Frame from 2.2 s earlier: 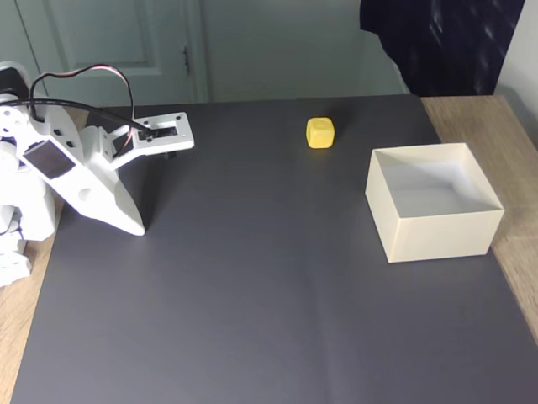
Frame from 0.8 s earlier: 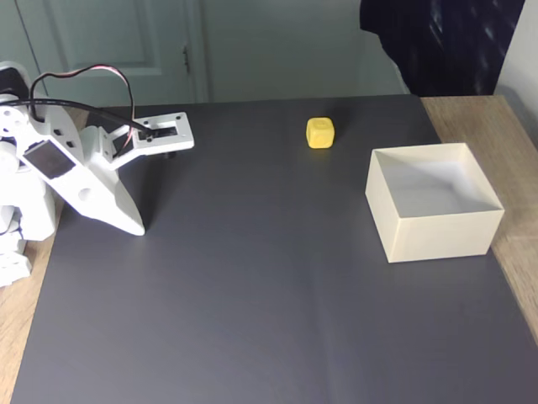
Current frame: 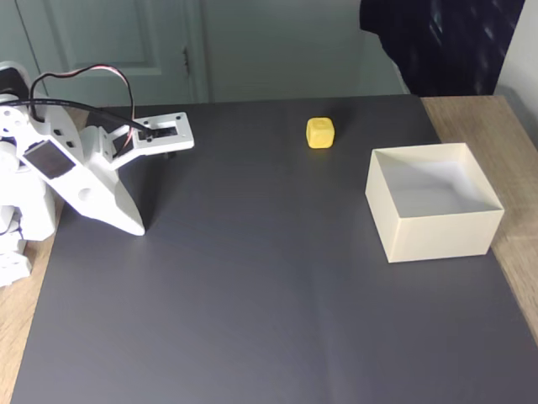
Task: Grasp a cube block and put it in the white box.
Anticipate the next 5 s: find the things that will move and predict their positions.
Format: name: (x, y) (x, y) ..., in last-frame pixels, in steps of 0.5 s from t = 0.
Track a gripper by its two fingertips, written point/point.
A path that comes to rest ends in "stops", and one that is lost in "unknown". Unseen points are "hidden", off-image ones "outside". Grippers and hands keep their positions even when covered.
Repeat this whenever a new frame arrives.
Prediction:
gripper: (149, 226)/(149, 225) (149, 226)/(149, 225) (149, 231)/(149, 231) (174, 219)/(174, 219) (246, 152)/(246, 152) (328, 94)/(331, 84) (329, 113)/(337, 88) (359, 126)/(370, 97) (357, 144)/(370, 112) (353, 144)/(363, 117) (348, 154)/(357, 132)

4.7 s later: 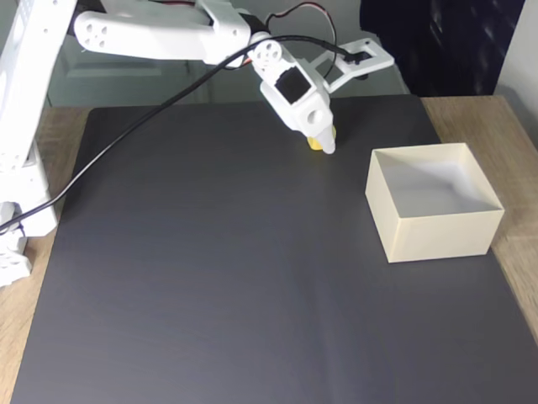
yellow cube: (322, 136) (324, 138) (328, 130) (334, 88) (364, 47) (400, 60) (432, 100) (445, 118) (447, 147) (443, 188) (450, 209)
gripper: (352, 148)/(361, 123) (349, 153)/(355, 137) (351, 148)/(357, 134) (358, 102)/(362, 88) (383, 42)/(386, 26) (431, 67)/(438, 47) (460, 117)/(468, 97) (482, 150)/(490, 131) (482, 146)/(491, 123) (480, 147)/(493, 118) (463, 111)/(463, 109)

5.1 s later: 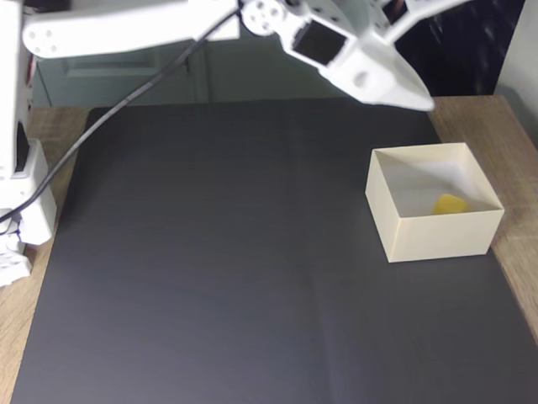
gripper: (452, 94)/(452, 93) (355, 61)/(356, 60) (281, 103)/(281, 103) (240, 143)/(240, 142) (222, 157)/(222, 156) (213, 166)/(213, 165) (205, 180)/(206, 180) (172, 208)/(172, 207) (158, 216)/(158, 216) (150, 223)/(151, 223) (150, 224)/(150, 223)

